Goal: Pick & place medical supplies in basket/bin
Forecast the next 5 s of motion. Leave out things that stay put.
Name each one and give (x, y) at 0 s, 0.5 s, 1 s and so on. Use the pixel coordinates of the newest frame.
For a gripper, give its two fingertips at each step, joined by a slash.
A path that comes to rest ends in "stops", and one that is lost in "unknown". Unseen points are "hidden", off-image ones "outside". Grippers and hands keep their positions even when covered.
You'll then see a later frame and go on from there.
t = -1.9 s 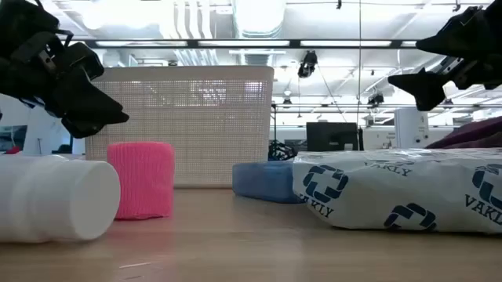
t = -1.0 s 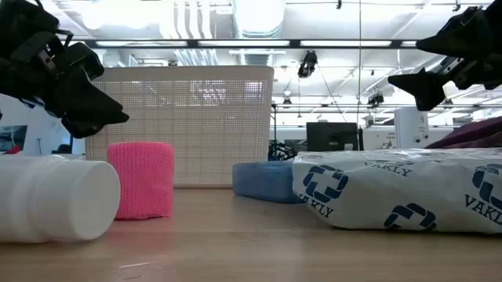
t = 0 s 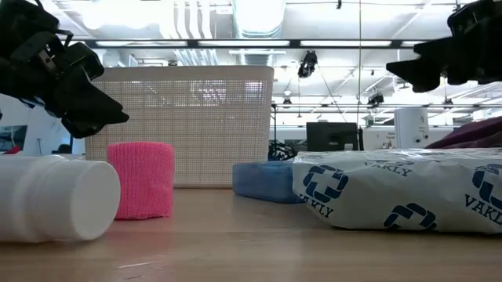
blue plastic case: (282, 182) (282, 182) (282, 182) (282, 182) (282, 182) (284, 182) (287, 159) (289, 125) (287, 87) (286, 50) hidden
robot's left gripper: (126, 123)/(123, 117) (135, 80)/(135, 69) (128, 69)/(126, 56) (164, 128)/(168, 113) (190, 167)/(211, 131) (243, 182)/(270, 149) (237, 193)/(266, 168) (238, 191)/(265, 167) (238, 189)/(265, 166) (191, 148)/(218, 127) (132, 90)/(151, 65)
robot's right gripper: (413, 48)/(386, 67) (395, 15)/(382, 59) (366, 6)/(358, 52) (342, 52)/(359, 93) (357, 123)/(383, 155) (338, 153)/(362, 186) (314, 132)/(333, 175) (309, 101)/(328, 142) (278, 103)/(294, 133) (306, 73)/(314, 92) outside/(258, 10)

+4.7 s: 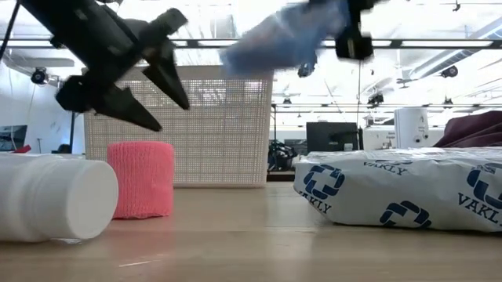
red packet: hidden hidden hidden hidden hidden hidden (53, 68) (133, 14) hidden hidden hidden
robot's left gripper: (163, 123)/(189, 104) (112, 84)/(128, 56) (91, 73)/(100, 38) outside/(15, 117) outside/(20, 167) outside (89, 23)/(92, 9) (146, 33)/(154, 31) (151, 53)/(163, 45) (84, 24)/(90, 2) outside
robot's right gripper: (300, 6)/(306, 30) (211, 36)/(219, 58) (234, 38)/(253, 55) (313, 11)/(342, 23) (322, 46)/(355, 54) (323, 46)/(353, 54) (326, 39)/(353, 46) (326, 33)/(352, 41) (327, 34)/(352, 42) (309, 33)/(326, 50) (321, 61)/(336, 74)

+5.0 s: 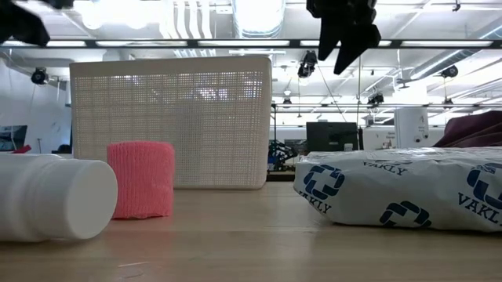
small yellow packet: hidden hidden hidden hidden hidden (41, 119) (133, 30) (160, 53) hidden hidden hidden
robot's left gripper: outside outside outside outside outside (39, 140)/(17, 145) (158, 5)/outside (167, 52)/(176, 51) (159, 78)/(172, 77) (152, 29)/(163, 17) outside
robot's right gripper: (321, 61)/(336, 74) (315, 56)/(330, 72) (315, 54)/(331, 72) (314, 54)/(331, 72) (314, 55)/(331, 72) (315, 55)/(331, 72) (316, 55)/(332, 72) (315, 57)/(330, 72) (315, 57)/(330, 72) (319, 50)/(330, 71) (299, 68)/(314, 83)

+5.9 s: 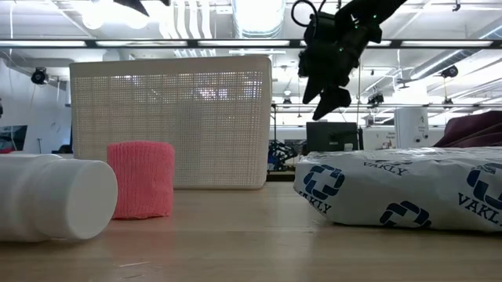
pink bandage roll: (140, 180) (140, 180) (140, 180) (140, 180) (146, 179) (149, 179) (166, 146) (169, 2) hidden hidden hidden
robot's left gripper: (154, 14)/(171, 5) (164, 26)/outside (99, 14)/outside (118, 91)/(85, 50) (157, 166)/(133, 167) (160, 188)/(148, 198) (169, 153)/(165, 153) (168, 9)/(176, 6) (158, 26)/(169, 25) outside outside
robot's right gripper: (304, 102)/(313, 118) (333, 95)/(330, 115) (322, 65)/(310, 96) (302, 38)/(308, 76) (310, 45)/(318, 74) (309, 47)/(317, 76) (303, 54)/(314, 78) (299, 55)/(311, 77) (298, 56)/(311, 78) (300, 48)/(308, 75) (296, 54)/(307, 81)

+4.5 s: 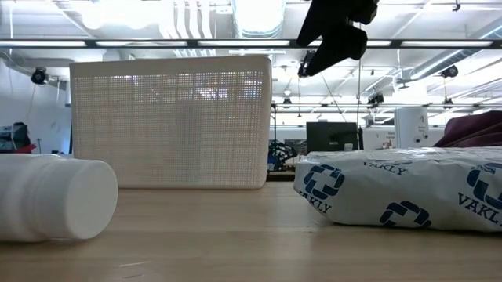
white Vakly package: (406, 189) (406, 189) (406, 189) (406, 189) (406, 188) (401, 188) (392, 193) (388, 194) (389, 191) hidden hidden
robot's left gripper: outside outside outside outside (209, 36)/outside (413, 58)/(435, 41) (450, 208)/(469, 202) (419, 268)/(436, 264) (396, 241)/(409, 237) (372, 206)/(382, 203) outside
robot's right gripper: (300, 48)/(308, 75) (296, 54)/(307, 81) (317, 44)/(321, 81) (448, 45)/(425, 98) outside/(473, 171) outside/(474, 191) outside outside/(477, 201) (470, 129)/(453, 209) (480, 59)/(445, 154) outside

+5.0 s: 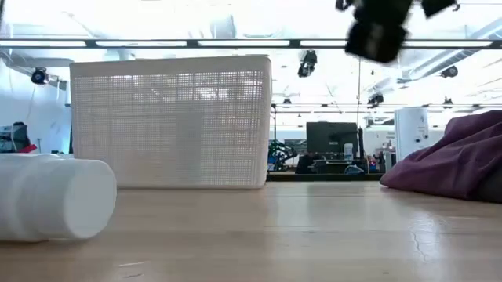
white pill bottle: (45, 199) (43, 199) (43, 199) (43, 199) (43, 199) (20, 201) (55, 193) (78, 190) hidden hidden hidden
robot's left gripper: outside outside outside outside (63, 59)/(13, 12) (28, 162)/outside (51, 206)/outside (134, 119)/(124, 114) (166, 0)/outside (153, 20)/(168, 9) (23, 42)/(50, 33)
robot's right gripper: outside (242, 0)/(247, 22) (216, 57)/(230, 78) (257, 39)/(264, 55) (343, 14)/(325, 42) (406, 24)/(375, 59) (403, 24)/(375, 58) (370, 18)/(354, 46) outside/(354, 23) (353, 17)/(352, 41) (356, 21)/(351, 43)

